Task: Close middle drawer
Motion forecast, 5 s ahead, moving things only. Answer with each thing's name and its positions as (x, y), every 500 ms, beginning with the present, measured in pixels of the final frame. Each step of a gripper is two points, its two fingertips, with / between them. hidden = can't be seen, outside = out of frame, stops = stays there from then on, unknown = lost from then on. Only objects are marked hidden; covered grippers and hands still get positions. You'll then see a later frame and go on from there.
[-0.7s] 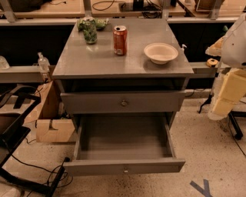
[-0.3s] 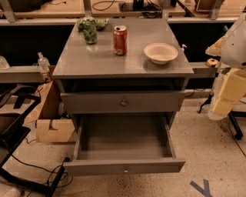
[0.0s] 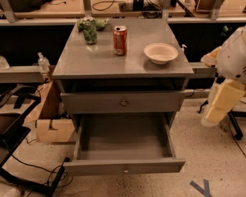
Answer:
gray wooden drawer with knob: (125, 145) (125, 145) (125, 145) (125, 145) (125, 145) (125, 145) (125, 145) (125, 144) (125, 144) (124, 141) (124, 139)
robot gripper with yellow fingers: (202, 60)/(206, 124) (187, 96)/(187, 147) (175, 122)/(175, 158) (165, 142)/(165, 161) (155, 162)/(155, 165) (152, 170)/(152, 173) (148, 182)/(149, 185) (145, 177)/(146, 180) (142, 172)/(143, 175) (142, 168)/(143, 171) (141, 163)/(142, 166)

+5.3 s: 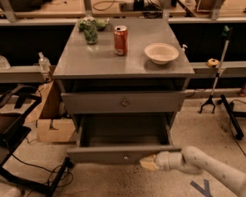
gray wooden drawer with knob: (125, 138) (124, 135) (124, 133) (124, 131) (124, 130) (124, 129) (124, 128) (124, 127) stops
robot gripper with yellow fingers: (140, 160)/(141, 164) (139, 155)/(140, 159) (138, 150)/(139, 153) (137, 146)/(138, 150) (137, 145)/(139, 148) (137, 142)/(138, 146) (137, 140)/(138, 144) (136, 138)/(138, 142) (136, 137)/(138, 140) (136, 136)/(137, 139) (135, 135)/(136, 139)

